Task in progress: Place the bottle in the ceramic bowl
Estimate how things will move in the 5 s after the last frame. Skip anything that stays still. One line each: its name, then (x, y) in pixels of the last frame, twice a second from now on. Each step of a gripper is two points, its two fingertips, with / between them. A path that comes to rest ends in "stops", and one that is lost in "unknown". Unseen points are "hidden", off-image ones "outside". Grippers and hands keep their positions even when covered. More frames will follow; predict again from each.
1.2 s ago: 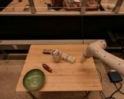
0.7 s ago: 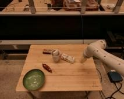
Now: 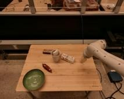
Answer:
white patterned bottle: (68, 58) (68, 58) (68, 58) (68, 58) (68, 58) (68, 58) (68, 58) (68, 57) (64, 57) (57, 59) (49, 60)
white cup: (56, 56) (56, 56) (56, 56) (56, 56) (56, 56) (56, 56) (56, 56) (56, 56) (55, 58) (51, 65) (48, 71)
small white packet: (56, 54) (56, 54) (56, 54) (56, 54) (56, 54) (56, 54) (56, 54) (56, 54) (54, 57) (50, 65) (47, 73)
dark red wrapped snack: (47, 68) (47, 68) (47, 68) (47, 68) (47, 68) (47, 68) (47, 68) (47, 68) (46, 68) (45, 69) (43, 69)
robot's right gripper: (80, 61)/(84, 50) (80, 61)/(83, 49) (73, 57)/(76, 46) (69, 59)/(71, 48) (67, 60)/(69, 50) (67, 60)/(68, 50) (66, 61)/(68, 52) (67, 60)/(68, 53) (65, 54)/(65, 52) (57, 54)/(57, 52) (48, 58)/(48, 56)

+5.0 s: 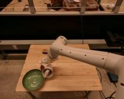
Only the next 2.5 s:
white patterned bottle: (49, 60) (41, 67) (34, 73) (33, 73) (32, 73) (30, 77)
white cup: (48, 71) (55, 72) (59, 70) stops
small white packet: (47, 73) (58, 78) (64, 76) stops
dark red wrapped snack: (43, 69) (44, 71) (44, 72) stops
robot's right gripper: (48, 58)/(48, 56) (39, 63)/(39, 62) (36, 71)/(34, 67) (36, 74)/(33, 65) (34, 75)/(31, 66) (32, 77)/(28, 68)

